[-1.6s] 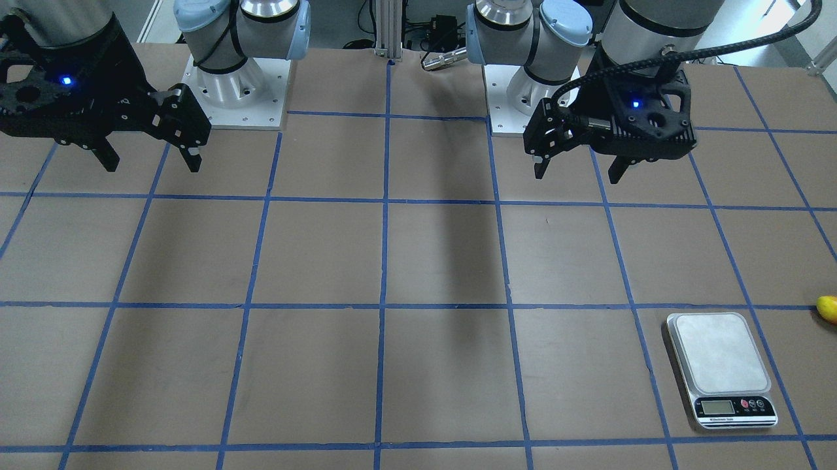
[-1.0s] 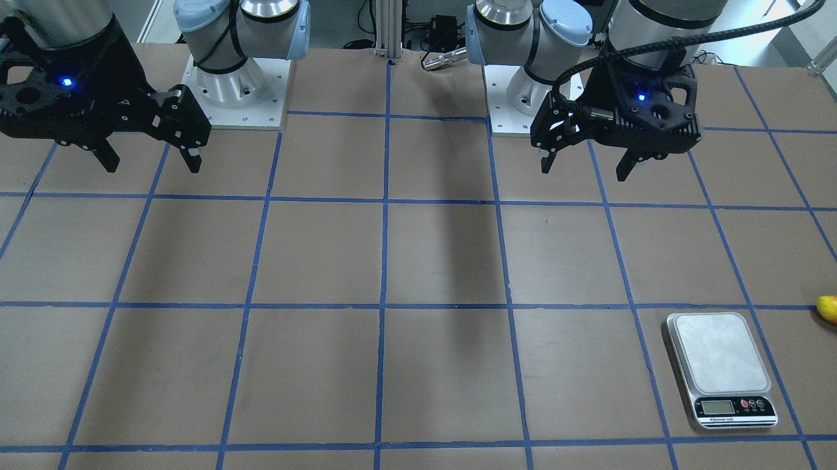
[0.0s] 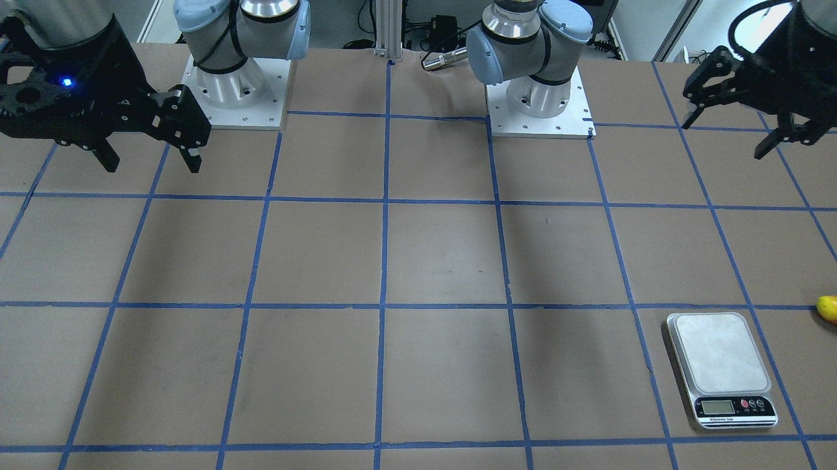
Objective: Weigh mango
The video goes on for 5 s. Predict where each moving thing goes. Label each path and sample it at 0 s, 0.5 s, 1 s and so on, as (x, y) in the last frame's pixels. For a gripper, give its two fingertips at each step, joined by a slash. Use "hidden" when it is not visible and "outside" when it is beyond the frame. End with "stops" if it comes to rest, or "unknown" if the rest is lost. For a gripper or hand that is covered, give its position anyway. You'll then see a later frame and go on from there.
robot's left gripper: (753, 154)/(687, 127) outside/(795, 124) outside outside outside outside outside outside outside/(831, 296) outside/(828, 300) outside

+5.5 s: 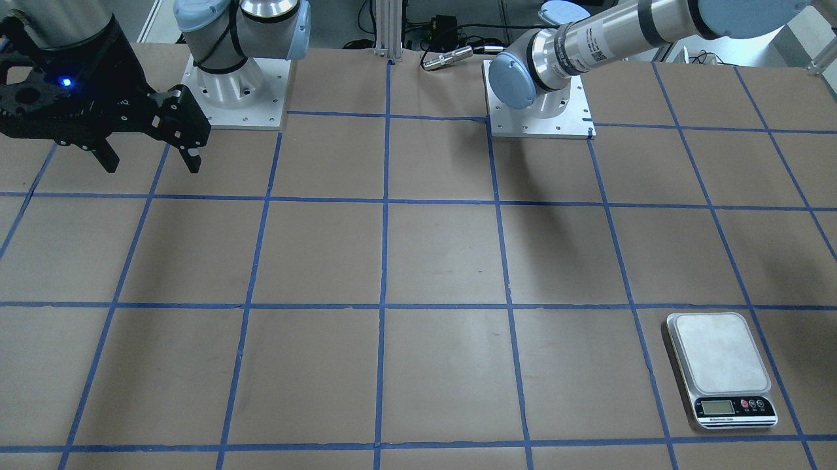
red-yellow mango: hidden hidden (756, 345) (752, 347) (746, 350) (740, 353) stops
robot's left gripper: outside (828, 341)/(814, 310) (773, 365)/(760, 334) (732, 374)/(719, 343) (733, 377)/(720, 346) (751, 384)/(728, 336) (779, 332)/(751, 282) (797, 239)/(760, 190) (783, 188)/(730, 146) (719, 184)/(658, 150) (643, 172)/(581, 147)

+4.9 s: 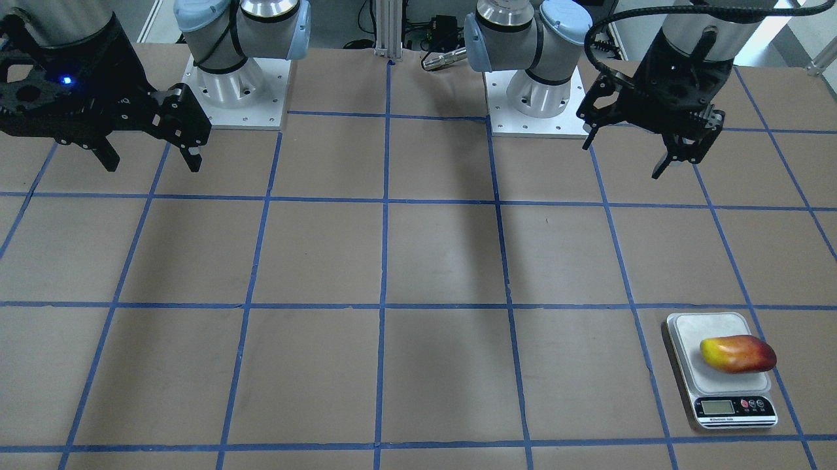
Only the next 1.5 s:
robot's left gripper: (650, 174)/(588, 147) (597, 162)/(533, 147) (590, 164)/(526, 159) (594, 177)/(529, 173)

